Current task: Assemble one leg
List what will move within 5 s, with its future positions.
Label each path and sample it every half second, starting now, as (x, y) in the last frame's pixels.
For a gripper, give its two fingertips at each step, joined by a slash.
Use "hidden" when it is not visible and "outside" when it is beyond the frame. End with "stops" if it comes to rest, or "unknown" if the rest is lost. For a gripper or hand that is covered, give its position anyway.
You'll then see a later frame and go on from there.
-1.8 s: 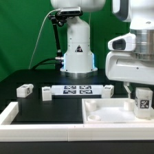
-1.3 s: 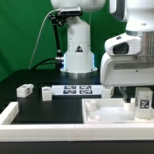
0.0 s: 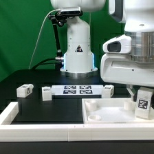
gripper: (139, 101)/(151, 103) (141, 101)/(150, 105) (144, 101)/(149, 106) (141, 99)/outside (136, 101)/outside (132, 104)/outside (131, 105)/outside (137, 105)/(150, 105) (136, 104)/(148, 106) (136, 104)/(144, 108) (138, 103)/(141, 108)

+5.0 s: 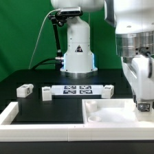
gripper: (138, 103)/(141, 108) (138, 102)/(141, 110) (132, 101)/(147, 111) (128, 103)/(153, 109) (128, 105)/outside (135, 106)/(148, 106) (136, 105)/(148, 106) (138, 105)/(148, 108) (142, 104)/(146, 109) (144, 104)/(144, 109) (143, 102)/(144, 111)

